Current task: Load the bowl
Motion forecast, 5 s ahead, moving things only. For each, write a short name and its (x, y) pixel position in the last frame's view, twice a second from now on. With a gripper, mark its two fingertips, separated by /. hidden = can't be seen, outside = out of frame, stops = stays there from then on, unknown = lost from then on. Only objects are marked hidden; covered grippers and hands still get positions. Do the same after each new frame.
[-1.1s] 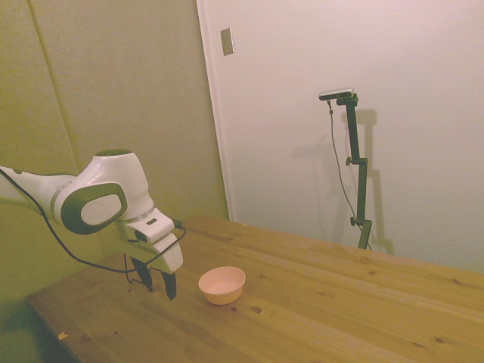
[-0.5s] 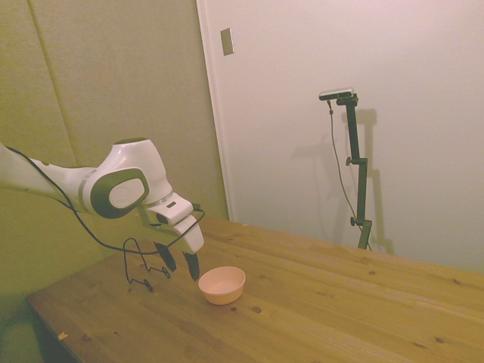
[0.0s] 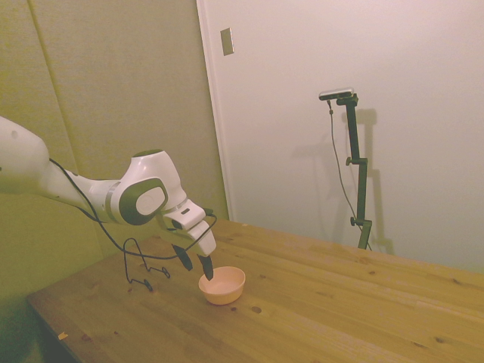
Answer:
pink plastic bowl: (222, 285) (222, 285) (222, 285) (221, 280) (217, 267) (214, 254) (197, 250) (177, 248) (158, 245) (147, 246) (144, 253)
gripper: (209, 274)/(191, 266) (222, 278)/(205, 270) (224, 277)/(210, 271) (220, 276)/(213, 273) (217, 272)/(217, 272) (209, 247)/(209, 247) (182, 235)/(182, 235) (161, 227)/(161, 227) (138, 231)/(138, 231) (135, 231)/(135, 231) (132, 237)/(132, 237)

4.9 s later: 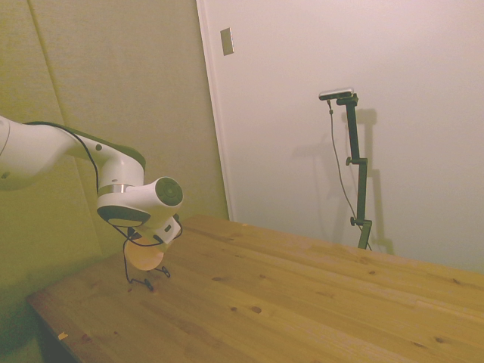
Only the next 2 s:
gripper: (132, 236)/(132, 236) (134, 241)/(134, 241) (133, 246)/(133, 246) (133, 248)/(131, 246) (136, 249)/(125, 239)

